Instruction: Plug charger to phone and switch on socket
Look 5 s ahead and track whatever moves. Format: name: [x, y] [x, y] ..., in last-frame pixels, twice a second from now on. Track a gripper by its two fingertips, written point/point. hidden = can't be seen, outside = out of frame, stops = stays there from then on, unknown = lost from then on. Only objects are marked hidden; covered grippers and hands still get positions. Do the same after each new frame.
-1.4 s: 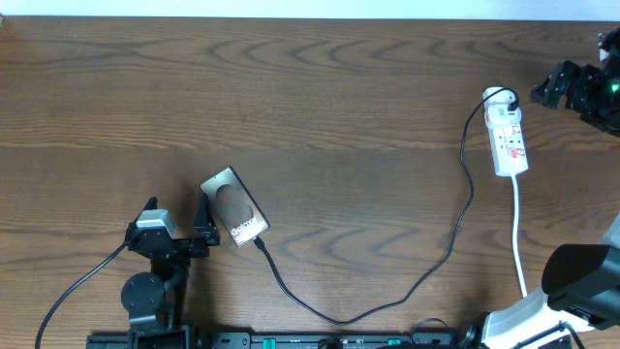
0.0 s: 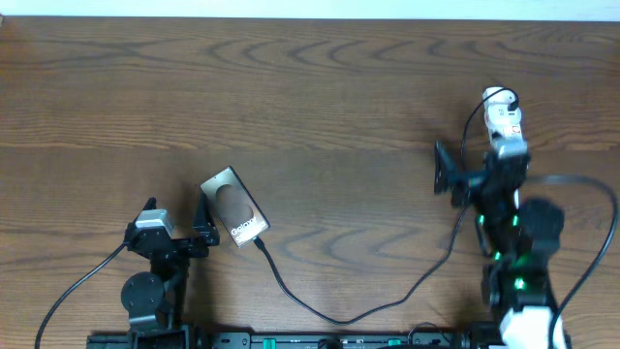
robot's right gripper: [437, 146]/[490, 136] [434, 194]/[486, 185] [441, 201]/[494, 195] stops

